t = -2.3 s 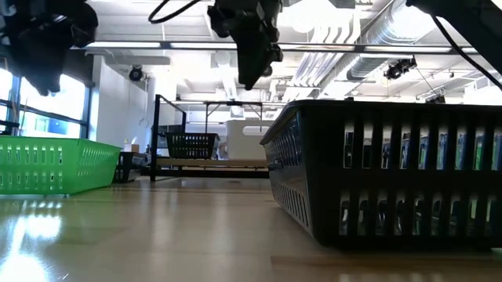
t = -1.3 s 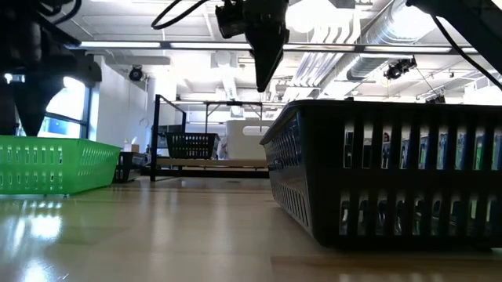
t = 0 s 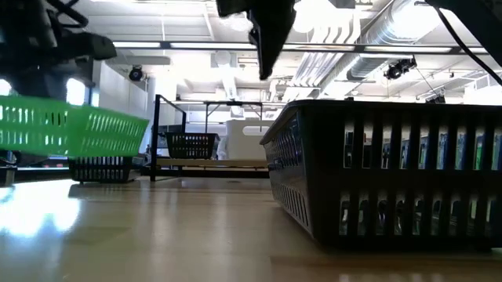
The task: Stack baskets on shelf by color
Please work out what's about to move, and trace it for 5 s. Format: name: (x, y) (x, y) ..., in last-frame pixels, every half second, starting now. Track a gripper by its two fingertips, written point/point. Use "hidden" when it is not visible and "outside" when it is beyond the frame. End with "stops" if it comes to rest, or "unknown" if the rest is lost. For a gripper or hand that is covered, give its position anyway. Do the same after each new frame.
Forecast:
green plastic basket: (64, 128) (96, 66) (125, 42) (153, 41) (181, 41) (190, 45) (191, 45) (196, 46) (202, 47) (209, 50) (220, 63)
robot's left gripper: (59, 124)/(59, 124) (95, 76)/(95, 76) (124, 53)/(124, 53) (145, 66)/(145, 65) (168, 63)/(168, 63) (174, 62)/(174, 62) (178, 64)/(178, 64) (181, 63)/(182, 63) (190, 54)/(191, 54) (187, 57)/(193, 52) (179, 60)/(191, 45)
robot's right gripper: (268, 72)/(266, 77) outside outside outside outside (201, 4)/(200, 13) outside/(198, 7) outside/(198, 6) (222, 21)/(222, 26) (226, 32)/(226, 32) (234, 34)/(234, 34)

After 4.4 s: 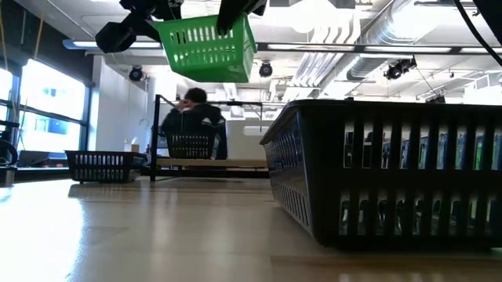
green plastic basket: (207, 48) (218, 61) (226, 62) (241, 53) (264, 33) (276, 29) (279, 39) (284, 51) (296, 67) (307, 84) (310, 103)
robot's left gripper: (188, 56)/(192, 53) (180, 60)/(192, 46) (172, 66)/(181, 55) (174, 57)/(180, 47) (171, 37)/(176, 27) (172, 39)/(177, 30) (172, 46)/(178, 39) stops
robot's right gripper: (226, 32)/(226, 32) (232, 33)/(232, 33) (240, 24)/(240, 24) (252, 17)/(252, 17) (287, 5)/(287, 5) (288, 7)/(288, 7) (288, 24)/(288, 24) (290, 23)/(290, 23) (322, 35)/(322, 35) (322, 74)/(322, 74) (327, 101)/(327, 101)

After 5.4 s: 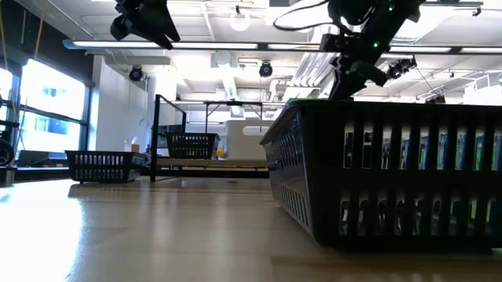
green plastic basket: (311, 118) (314, 130) (316, 142) (316, 145) (316, 145) (316, 145) (316, 145) (316, 145) hidden hidden hidden
black plastic basket: (396, 172) (396, 172) (396, 172) (396, 172) (396, 172) (396, 172) (396, 172) (396, 172) (401, 173) (409, 173) (343, 120)
robot's left gripper: (173, 48)/(179, 42) (173, 48)/(179, 42) (173, 48)/(179, 42) (173, 48)/(179, 42) (170, 50)/(176, 44) (146, 46)/(147, 35) (120, 22)/(118, 6) (116, 15)/outside (118, 14)/outside (119, 14)/outside (122, 19)/(116, 3)
robot's right gripper: (328, 108)/(328, 108) (326, 120)/(326, 120) (327, 121)/(327, 120) (327, 114)/(325, 112) (323, 85)/(322, 87) (340, 49)/(340, 57) (385, 11)/(394, 25) (404, 67)/(418, 79) (410, 132)/(426, 140) (399, 163)/(409, 167) (344, 136)/(345, 136)

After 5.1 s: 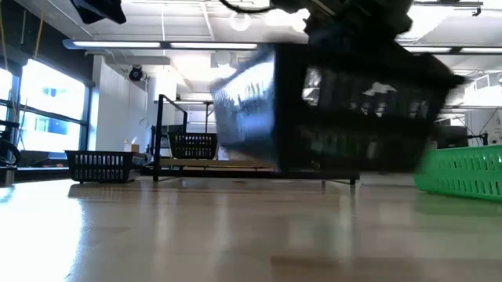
black plastic basket: (329, 110) (263, 102) (220, 95) (204, 91) (199, 87) (195, 83) (191, 80) (190, 83) (190, 72) (194, 77) (198, 95)
robot's left gripper: (122, 22)/(117, 6) (139, 16)/outside (161, 32)/(145, 14) (177, 43)/(160, 31) (181, 63)/(167, 58) (179, 88)/(167, 89) (179, 85)/(178, 85) (176, 80)/(175, 80) (183, 65)/(183, 65) (189, 75)/(189, 75) (196, 87)/(196, 87)
robot's right gripper: (327, 120)/(328, 120) (268, 90)/(268, 90) (257, 94)/(257, 94) (241, 87)/(241, 87) (234, 82)/(234, 82) (223, 64)/(223, 64) (227, 62)/(227, 62) (230, 37)/(241, 48) outside/(268, 2) outside outside

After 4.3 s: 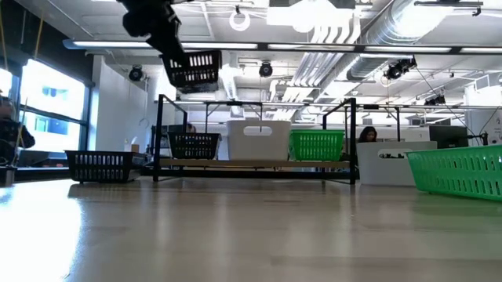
black plastic basket: (192, 70) (197, 89) (201, 106) (200, 117) (200, 127) (198, 132) (198, 133) (197, 137) (197, 144) stops
robot's left gripper: (189, 68)/(189, 68) (196, 81)/(196, 81) (196, 102)/(196, 102) (194, 118)/(194, 118) (193, 124)/(193, 124) (194, 124)/(192, 125) (199, 110)/(197, 111) (199, 112)/(197, 113) (198, 114)/(197, 115) (201, 67)/(202, 66) (193, 61)/(193, 60)
robot's right gripper: outside outside outside/(303, 4) outside/(303, 4) outside/(303, 4) outside/(303, 4) (304, 6)/(309, 13) (305, 7)/(310, 14) (305, 7)/(310, 15) (345, 37)/(350, 43) (387, 43)/(394, 48)

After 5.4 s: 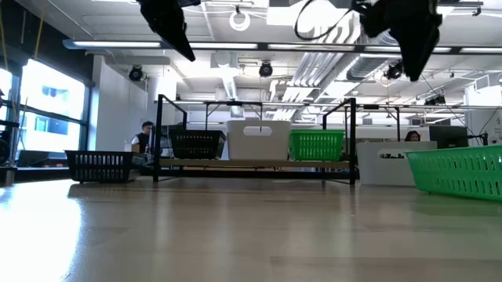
white plastic basket: (396, 164) (397, 164) (398, 164) (404, 163) (406, 145) (397, 104) (387, 58) (338, 28) (289, 52) (271, 84) (264, 89)
robot's left gripper: (194, 60)/(193, 59) (194, 60)/(193, 59) (194, 60)/(193, 59) (195, 60)/(195, 58) (195, 60)/(195, 58) (195, 60)/(195, 58) (194, 61)/(195, 58) (173, 71)/(176, 68) (161, 74)/(165, 72) stops
robot's right gripper: (409, 77)/(413, 80) (414, 128)/(415, 127) (419, 157)/(420, 154) (425, 169)/(427, 167) (415, 154)/(415, 154) (410, 109)/(410, 109) (378, 60)/(378, 60) (331, 33)/(331, 33) (299, 61)/(299, 61) (284, 88)/(284, 88) (277, 93)/(277, 93)

